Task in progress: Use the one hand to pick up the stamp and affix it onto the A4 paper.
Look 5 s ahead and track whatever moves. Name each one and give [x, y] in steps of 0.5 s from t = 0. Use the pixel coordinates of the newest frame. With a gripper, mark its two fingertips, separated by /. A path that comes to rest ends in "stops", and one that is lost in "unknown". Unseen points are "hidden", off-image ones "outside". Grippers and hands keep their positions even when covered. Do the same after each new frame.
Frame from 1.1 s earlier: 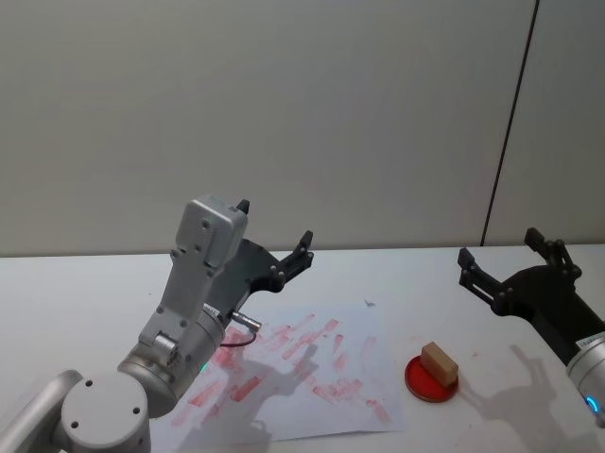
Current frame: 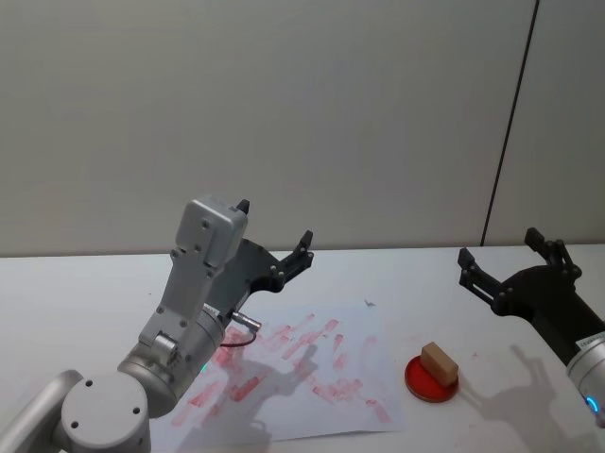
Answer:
wooden block stamp: [440, 364] [440, 364] [440, 364] [440, 364] [440, 364] [440, 364] [441, 363] [438, 351] [403, 321] [373, 326] [357, 359]
robot's right gripper: [466, 258]/[528, 238] [471, 266]/[532, 246] [475, 316]/[532, 291] [455, 359]/[507, 330] [437, 374]/[486, 344] [431, 375]/[474, 349] [439, 369]/[461, 356] [444, 364]/[455, 357] [410, 320]/[422, 313] [369, 323]/[380, 316] [357, 371]/[367, 363]

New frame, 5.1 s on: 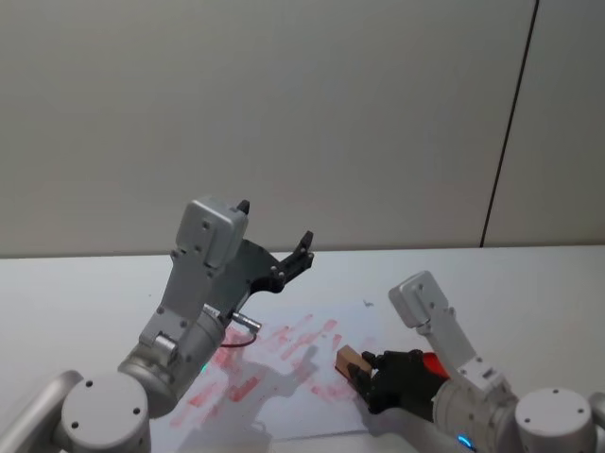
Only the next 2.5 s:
wooden block stamp: [354, 366] [352, 367] [360, 310] [423, 289] [439, 327] [449, 350]
robot's right gripper: [355, 373]/[365, 365] [352, 379]/[362, 370] [360, 320]/[371, 313] [424, 300]/[436, 294] [452, 344]/[463, 338] [446, 364]/[457, 357]

